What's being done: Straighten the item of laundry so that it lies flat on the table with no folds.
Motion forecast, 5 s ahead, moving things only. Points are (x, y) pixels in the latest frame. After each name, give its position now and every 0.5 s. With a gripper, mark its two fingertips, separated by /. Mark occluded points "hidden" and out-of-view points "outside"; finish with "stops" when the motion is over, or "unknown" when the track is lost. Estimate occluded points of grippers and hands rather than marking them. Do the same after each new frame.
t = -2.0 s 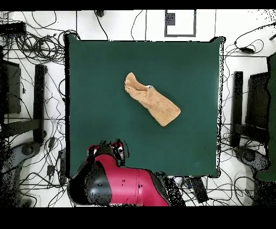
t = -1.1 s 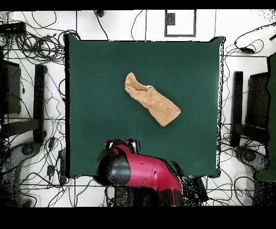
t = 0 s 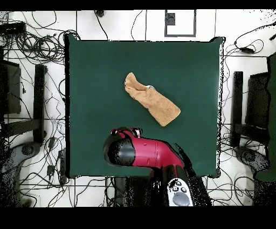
gripper: (125, 129)/(134, 128) (128, 125)/(137, 124) (124, 121)/(133, 119) (119, 117)/(128, 114) (117, 116)/(125, 113) (116, 117)/(124, 113) (117, 116)/(125, 112) (117, 113)/(125, 109) (117, 107)/(125, 103) (120, 101)/(128, 98) (128, 95)/(136, 91)

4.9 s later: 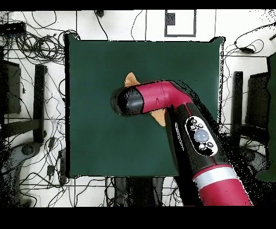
gripper: (125, 96)/(133, 93) (133, 92)/(141, 89) (136, 93)/(145, 89) (135, 90)/(144, 87) (130, 94)/(137, 90) (125, 96)/(131, 89) (123, 91)/(128, 84) (125, 86)/(130, 78) (126, 78)/(132, 71) (125, 74)/(131, 67) (127, 70)/(133, 62)

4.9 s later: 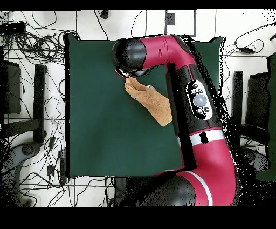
gripper: (126, 70)/(132, 63) (131, 65)/(137, 58) (133, 61)/(139, 54) (133, 58)/(139, 51) (132, 58)/(139, 50) (132, 58)/(139, 51) (132, 61)/(138, 54) (134, 61)/(140, 54) (136, 62)/(143, 55) (135, 64)/(142, 57) (133, 68)/(139, 62)

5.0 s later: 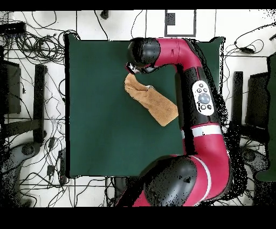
gripper: (133, 68)/(139, 62) (134, 70)/(140, 64) (135, 74)/(140, 68) (134, 78)/(139, 72) (134, 78)/(139, 71) (134, 76)/(139, 70) (135, 81)/(141, 74) (136, 85)/(141, 79) (136, 86)/(141, 80) (136, 88)/(141, 81) (137, 88)/(142, 82)

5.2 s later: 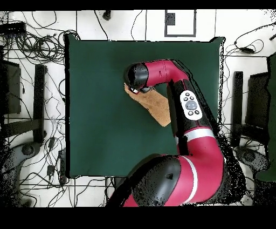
orange towel: (153, 101) (153, 101) (153, 101) (153, 101) (153, 102) (152, 105) (150, 111) (151, 114) (152, 115) (153, 115) (154, 115)
gripper: (137, 88)/(142, 82) (138, 87)/(140, 84) (139, 86)/(139, 86) (139, 86)/(139, 86) (138, 88)/(139, 88) (138, 91)/(138, 91) (145, 91)/(145, 91) (153, 89)/(153, 89) (158, 91)/(158, 91) (159, 97)/(159, 97) (161, 97)/(161, 97)

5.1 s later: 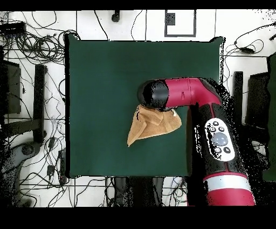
orange towel: (154, 115) (157, 115) (161, 115) (163, 114) stops
gripper: (161, 97)/(161, 97) (166, 97)/(166, 97) (176, 96)/(176, 96) (179, 97)/(179, 97) (178, 97)/(178, 97) (174, 98)/(174, 97) (170, 101)/(178, 95) (173, 103)/(180, 97) (173, 103)/(180, 98) (168, 101)/(175, 96) (163, 105)/(171, 99)

